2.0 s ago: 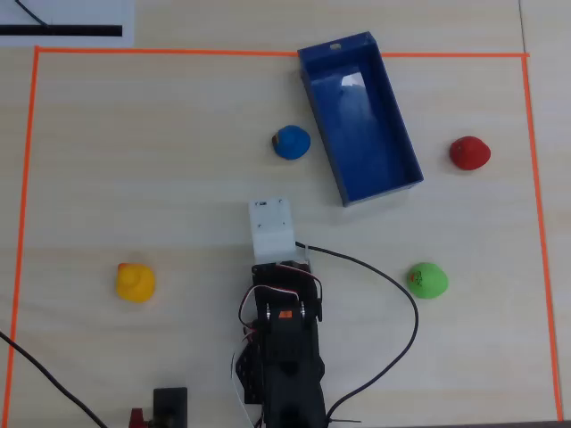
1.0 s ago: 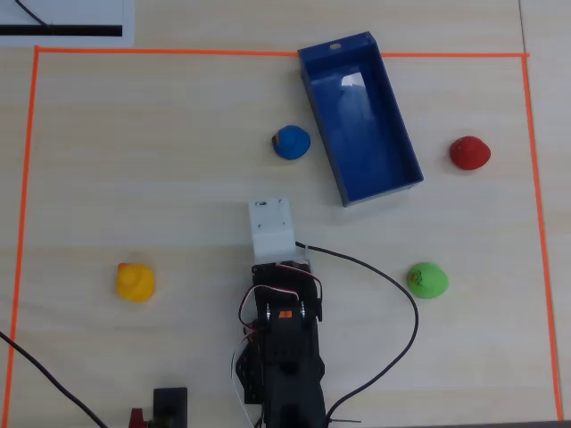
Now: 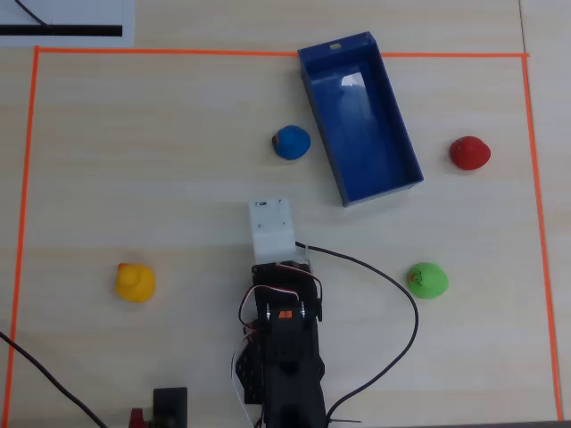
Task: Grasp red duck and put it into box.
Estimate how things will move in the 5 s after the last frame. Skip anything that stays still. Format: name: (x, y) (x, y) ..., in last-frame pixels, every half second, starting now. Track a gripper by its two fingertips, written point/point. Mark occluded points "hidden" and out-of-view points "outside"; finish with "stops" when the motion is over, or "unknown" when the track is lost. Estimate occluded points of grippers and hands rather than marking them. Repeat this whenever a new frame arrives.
gripper: (281, 269)/(280, 269) (281, 269)/(280, 269) (281, 268)/(273, 269) (284, 247)/(284, 247) (311, 164)/(311, 164) (421, 125)/(421, 125) (474, 153)/(452, 138) (482, 150)/(458, 133) (485, 158)/(460, 141) (479, 157)/(456, 142) (480, 152)/(474, 147)

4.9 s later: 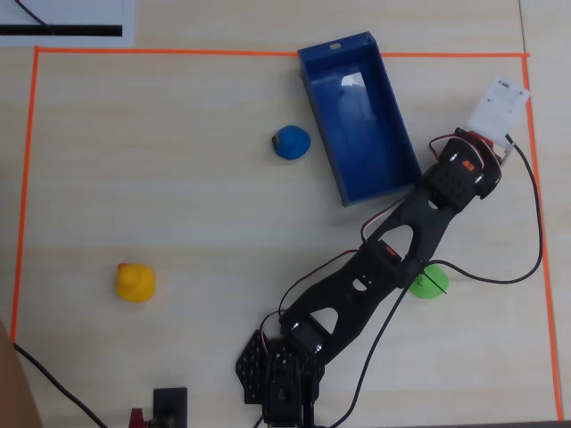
red duck: (473, 147) (443, 126) hidden hidden hidden (365, 183) hidden (365, 183) stops
gripper: (477, 151)/(470, 147) (466, 114)/(460, 108) (377, 157)/(371, 154) (363, 149)/(357, 146) (374, 141)/(368, 138) (377, 141)/(358, 133) (382, 120)/(371, 114) (292, 179)/(291, 179) (283, 242)/(281, 242) (282, 254)/(281, 254) (281, 263)/(279, 263)

